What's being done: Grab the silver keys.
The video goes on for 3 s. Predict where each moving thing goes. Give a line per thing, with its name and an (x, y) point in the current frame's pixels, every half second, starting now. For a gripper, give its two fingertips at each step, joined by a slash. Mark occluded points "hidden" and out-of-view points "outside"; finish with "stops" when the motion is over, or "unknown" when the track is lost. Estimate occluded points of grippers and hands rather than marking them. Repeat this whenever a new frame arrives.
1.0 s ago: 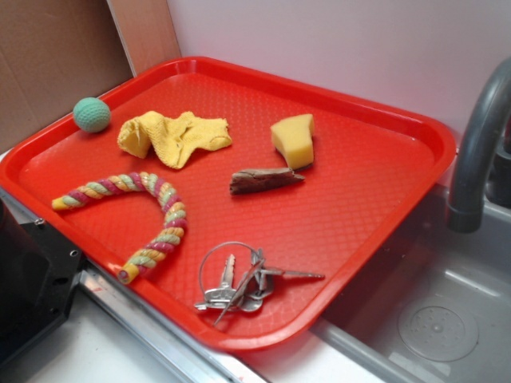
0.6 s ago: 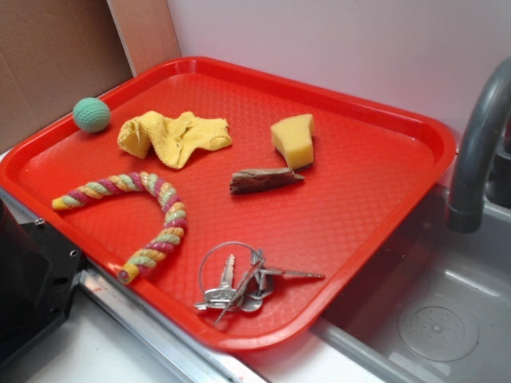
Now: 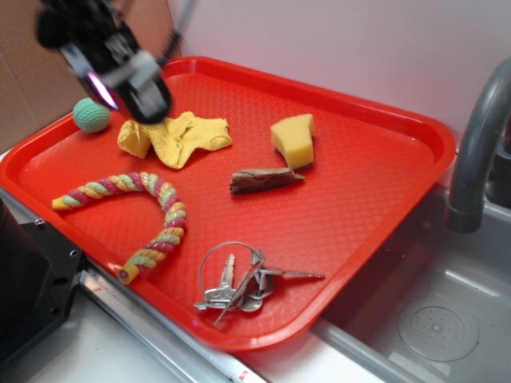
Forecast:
silver keys on a ring: (244, 283) (244, 283) (244, 283) (241, 285) (192, 211) (95, 56) (53, 3)
robot's right gripper: (132, 102)/(165, 110) (212, 204)/(241, 229) (240, 261)/(265, 291) (256, 280)/(268, 294) (225, 224)/(233, 232) (87, 12)/(102, 19) outside

